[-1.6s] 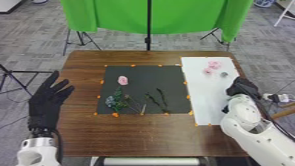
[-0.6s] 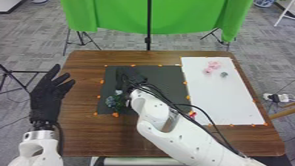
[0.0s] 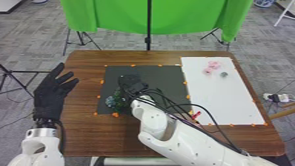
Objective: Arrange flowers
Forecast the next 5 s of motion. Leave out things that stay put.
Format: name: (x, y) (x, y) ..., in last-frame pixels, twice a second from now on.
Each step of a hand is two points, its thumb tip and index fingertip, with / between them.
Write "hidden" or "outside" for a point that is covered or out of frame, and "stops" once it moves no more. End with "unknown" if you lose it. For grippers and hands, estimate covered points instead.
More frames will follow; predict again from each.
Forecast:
small grey-blue flower head: (224, 75) (224, 75) (224, 75) hidden hidden hidden hidden hidden hidden (137, 95) (137, 98)
left robot hand: (62, 65)/(72, 74) (63, 67)/(72, 77) (63, 70)/(72, 79) (59, 73)/(69, 82) (59, 73)/(70, 83) (59, 75)/(70, 84) (57, 77)/(68, 85) (57, 79)/(68, 87) (60, 78)/(71, 87) stops
right robot hand: (125, 95)/(121, 90) (126, 94)/(120, 90) (127, 93)/(118, 89) (178, 74)/(172, 70) (218, 73)/(213, 70) (220, 74)/(215, 71) (209, 70)/(204, 66) (192, 70)/(187, 66) (144, 84)/(140, 81) (141, 93)/(136, 90) (142, 94)/(134, 89)

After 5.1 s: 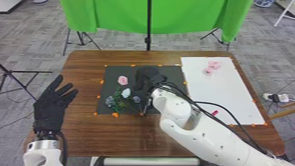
small pink flower head: (208, 71) (208, 71) (207, 73) (205, 75) hidden hidden hidden (149, 88) stops
left robot hand: (61, 77)/(71, 85) (61, 77)/(72, 85) (62, 77)/(72, 86) (63, 77)/(73, 86) (62, 77)/(72, 86) (62, 77)/(73, 86) (62, 77)/(73, 86) (62, 78)/(73, 86) (63, 78)/(74, 86) (65, 78)/(76, 87) (67, 77)/(77, 86)
right robot hand: (143, 94)/(134, 89) (197, 72)/(191, 68) (213, 70)/(208, 68) (208, 77)/(204, 75) (203, 77)/(199, 73) (186, 81)/(182, 77) (169, 86)/(166, 80) (157, 89)/(154, 82) (169, 83)/(165, 77) (208, 68)/(201, 66) (212, 69)/(207, 67)

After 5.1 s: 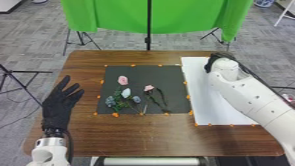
left robot hand: (68, 77)/(78, 85) (70, 76)/(80, 84) (66, 78)/(77, 87) (71, 79)/(81, 87) (74, 77)/(83, 86) (74, 76)/(83, 84) (73, 77)/(82, 85) (72, 78)/(82, 87) (71, 79)/(81, 88) (71, 78)/(81, 87) (69, 78)/(78, 87)
right robot hand: (212, 71)/(206, 69) (213, 71)/(208, 68) (209, 58)/(204, 53) (218, 72)/(212, 70) (224, 70)/(220, 68) (229, 73)/(224, 71) (226, 76)/(221, 74) (222, 79)/(218, 77) (219, 83)/(215, 80) (224, 80)/(220, 77) (216, 76)/(211, 71)

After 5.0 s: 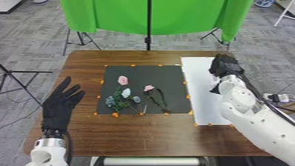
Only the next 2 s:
large pink open-petalled flower head: (216, 76) (191, 90) (178, 99) (173, 101) (172, 100)
right robot hand: (216, 76)/(211, 71) (189, 88)/(184, 84) (176, 97)/(171, 93) (169, 96)/(166, 88) (185, 87)/(181, 74)

